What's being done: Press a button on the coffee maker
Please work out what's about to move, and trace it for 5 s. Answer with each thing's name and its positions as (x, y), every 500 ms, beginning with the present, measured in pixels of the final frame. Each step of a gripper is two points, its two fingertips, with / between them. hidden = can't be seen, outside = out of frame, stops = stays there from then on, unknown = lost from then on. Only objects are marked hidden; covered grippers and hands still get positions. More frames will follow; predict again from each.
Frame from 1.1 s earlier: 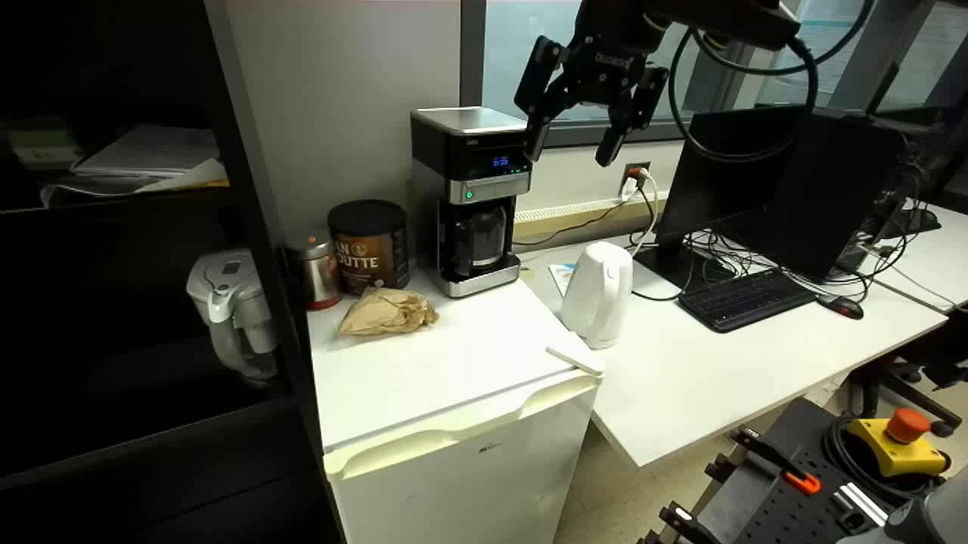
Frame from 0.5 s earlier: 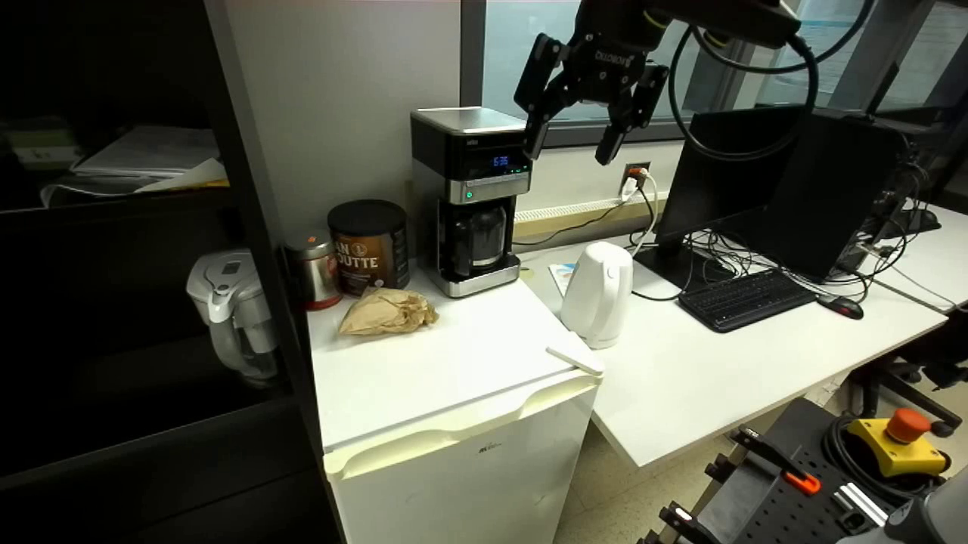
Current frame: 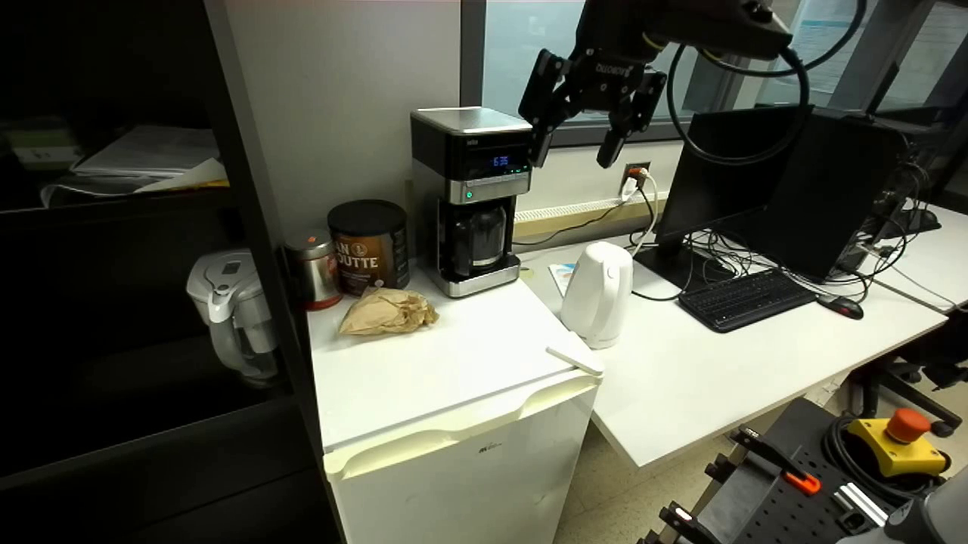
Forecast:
gripper: (600, 164)/(538, 164) (596, 165)/(545, 178) (592, 160)/(554, 176) (575, 165)/(563, 170) (560, 167)/(559, 167) (545, 168)/(544, 169) (533, 173)/(532, 173) (526, 176)/(526, 177) (526, 176)/(525, 176) (526, 159)/(526, 159) (545, 166)/(545, 167)

